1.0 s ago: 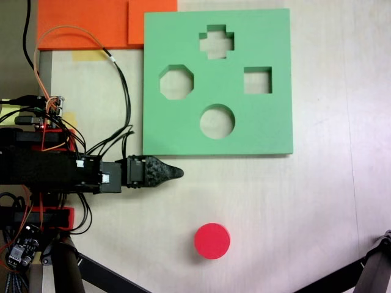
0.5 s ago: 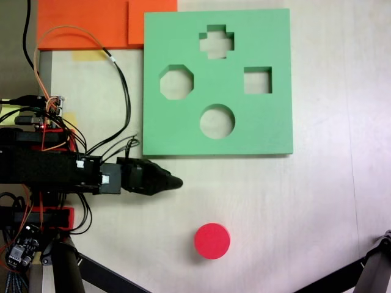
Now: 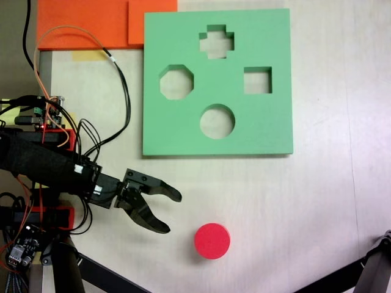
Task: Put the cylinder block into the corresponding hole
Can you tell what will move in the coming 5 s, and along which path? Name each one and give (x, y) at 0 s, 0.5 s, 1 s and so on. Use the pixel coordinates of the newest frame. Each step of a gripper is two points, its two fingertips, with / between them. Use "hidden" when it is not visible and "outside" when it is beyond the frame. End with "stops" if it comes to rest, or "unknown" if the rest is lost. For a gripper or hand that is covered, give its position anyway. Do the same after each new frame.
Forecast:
red cylinder block: (212, 240) (212, 240) (212, 240) (213, 240) (214, 229) (223, 167) (221, 122) (216, 116) stops
gripper: (175, 229)/(181, 206) (182, 243)/(194, 205) (203, 255)/(215, 219) (214, 266)/(228, 230) (210, 268)/(223, 238) (244, 173)/(239, 140) (242, 129)/(229, 102) (236, 133)/(223, 106) (237, 132)/(223, 105) (218, 136)/(200, 108) (199, 183)/(185, 175)

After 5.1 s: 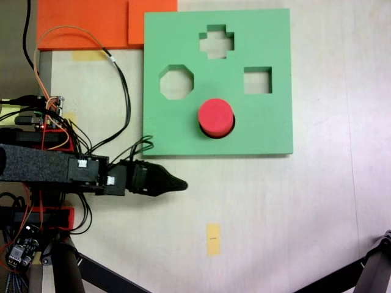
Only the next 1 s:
gripper: (191, 184)/(176, 180) (176, 184)/(162, 185) (176, 184)/(162, 185)

